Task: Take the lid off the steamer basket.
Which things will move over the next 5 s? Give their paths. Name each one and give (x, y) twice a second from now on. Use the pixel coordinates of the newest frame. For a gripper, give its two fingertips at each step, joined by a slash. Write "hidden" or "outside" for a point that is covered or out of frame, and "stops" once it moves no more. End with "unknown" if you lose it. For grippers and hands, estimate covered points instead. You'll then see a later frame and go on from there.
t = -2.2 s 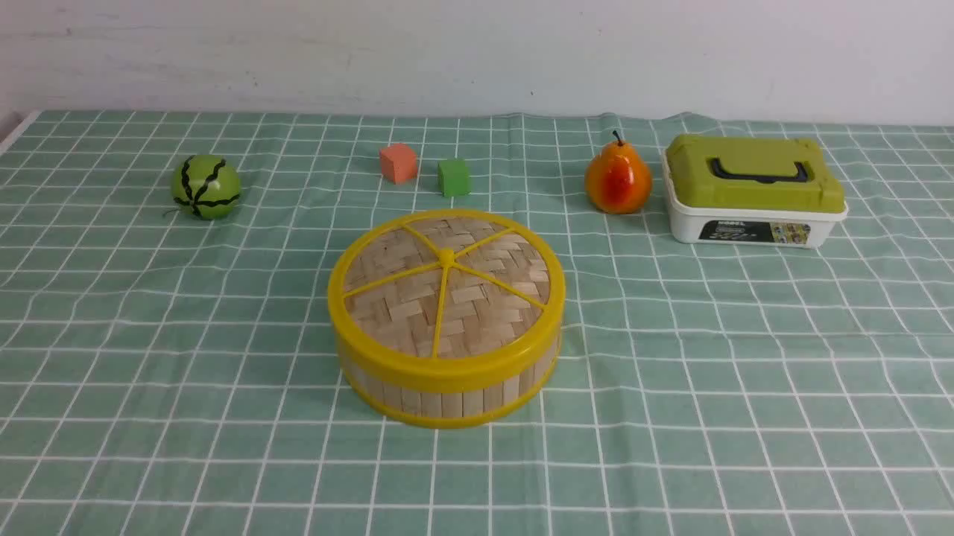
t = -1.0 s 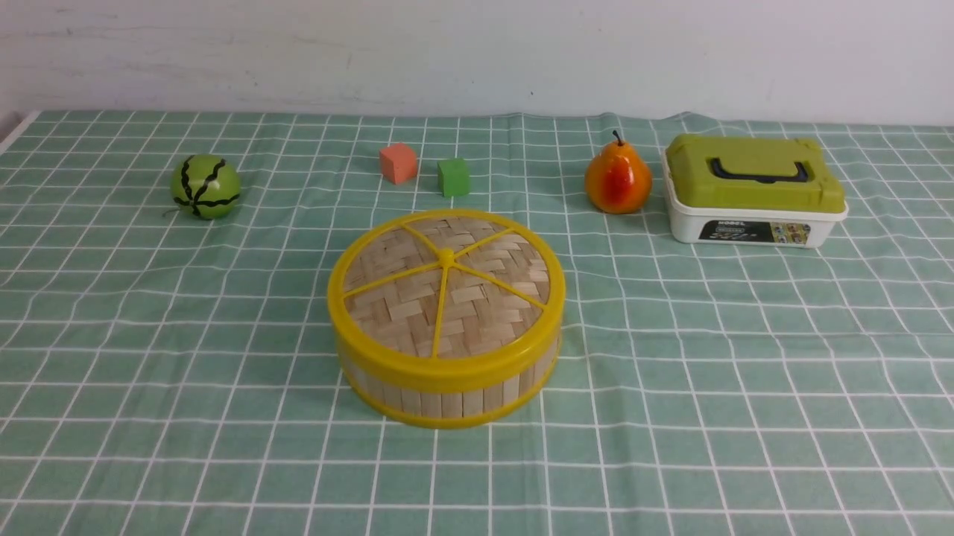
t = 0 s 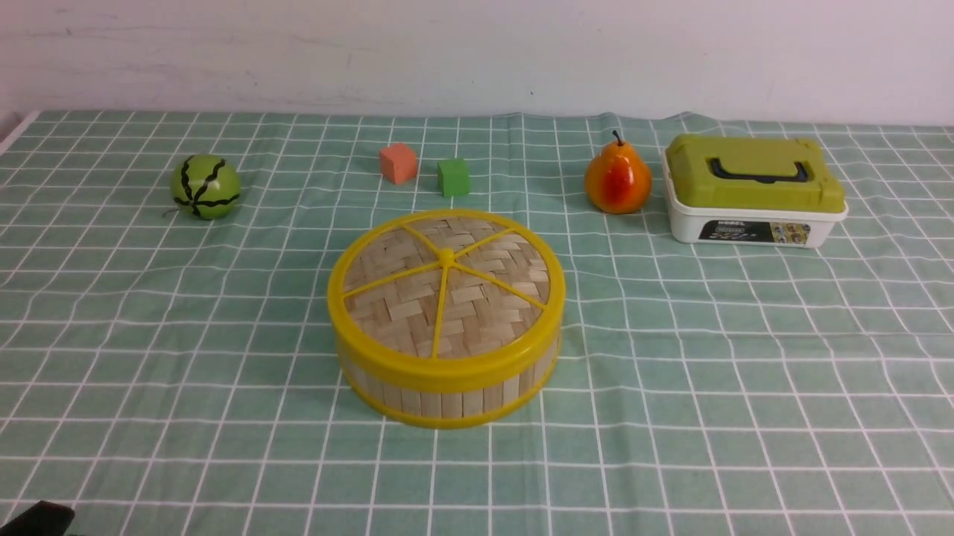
robot's left gripper: outside/(50, 516) outside (136, 408)/(136, 408) (278, 284)/(278, 284) (425, 224)/(425, 224) (419, 248)/(419, 248) (432, 238)/(447, 237) (441, 238)/(480, 244) (439, 240)/(440, 240) (428, 226)/(467, 231) (427, 260)/(466, 266)

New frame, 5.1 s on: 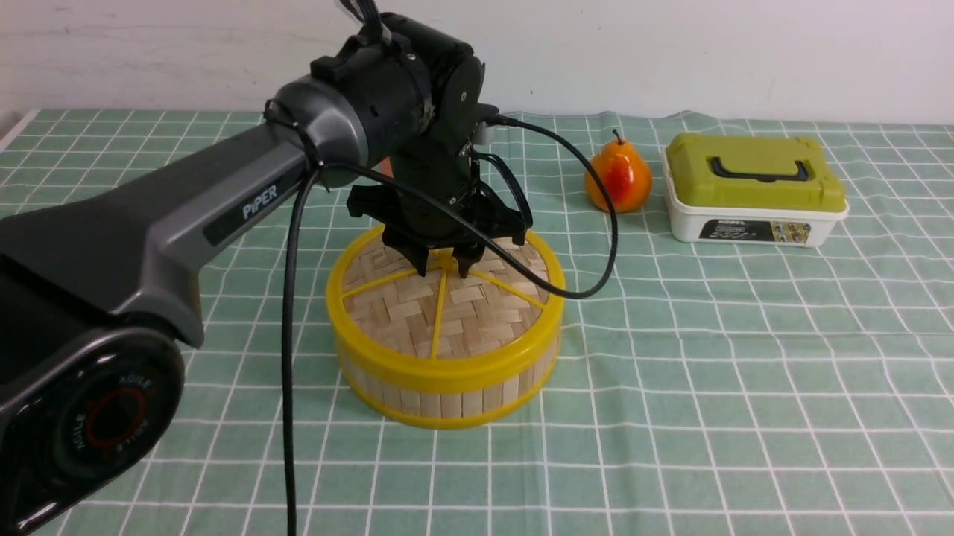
yellow-rimmed woven steamer lid: (446, 295) (362, 270) (279, 246) (195, 222) (200, 283) (205, 344) (209, 393) stops
robot's left gripper: (426, 260)/(465, 266) (438, 263)/(451, 265) (403, 181)/(417, 183) (178, 172)/(196, 172) (145, 349)/(160, 347) (198, 355)/(235, 348) (174, 257)/(199, 256) (55, 299)/(55, 299) outside outside outside

